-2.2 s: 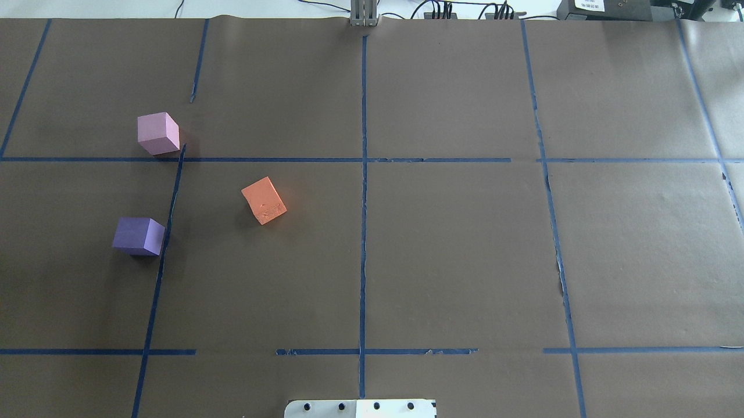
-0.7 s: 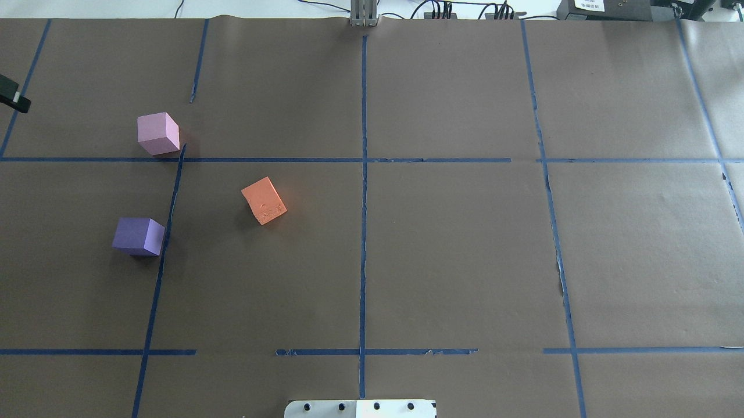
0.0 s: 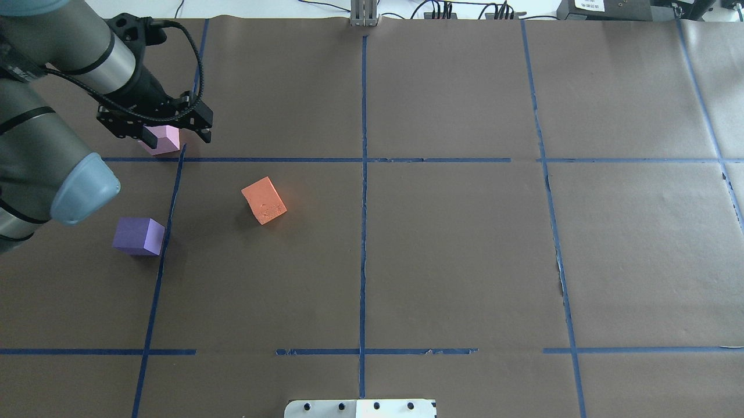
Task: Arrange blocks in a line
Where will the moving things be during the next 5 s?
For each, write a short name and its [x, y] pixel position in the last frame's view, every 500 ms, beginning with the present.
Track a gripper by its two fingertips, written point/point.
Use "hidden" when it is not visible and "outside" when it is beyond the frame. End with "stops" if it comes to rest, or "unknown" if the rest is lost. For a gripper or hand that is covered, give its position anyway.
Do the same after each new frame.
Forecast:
orange block: [264, 200] [264, 200] [264, 200] [264, 200] [264, 200] [264, 200] [264, 198] [265, 193] [203, 172] [145, 155] [135, 166]
robot's left gripper: [154, 142]/[203, 138] [204, 166]/[252, 156] [231, 205]/[276, 193] [241, 207]/[284, 195] [241, 205]/[283, 193] [240, 203]/[281, 191] [245, 202]/[279, 192] [251, 191]/[276, 185] [211, 147]/[238, 146] [132, 146]/[159, 146] [123, 160]/[149, 159]

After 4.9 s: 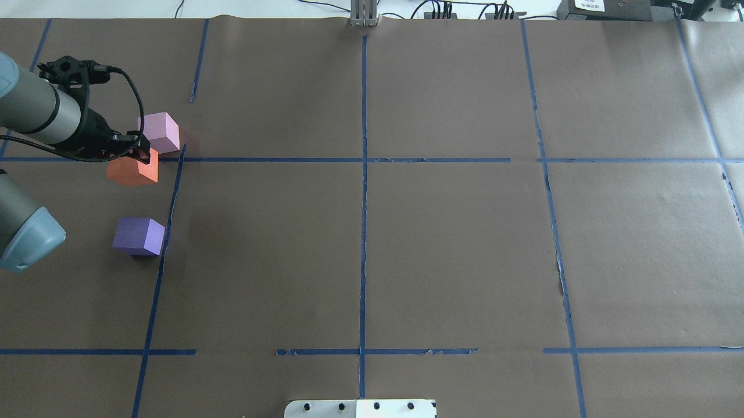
orange block: [133, 166] [142, 165] [147, 168] [152, 176] [147, 182] stops
robot's left gripper: [121, 158]/[147, 158] [130, 158]/[155, 157] [136, 161]/[159, 161] [141, 168]/[164, 168] [137, 173]/[160, 175] [132, 177]/[155, 179] [130, 179]/[162, 182] [126, 177]/[168, 180] [106, 143]/[152, 148] [0, 72]/[54, 87] outside

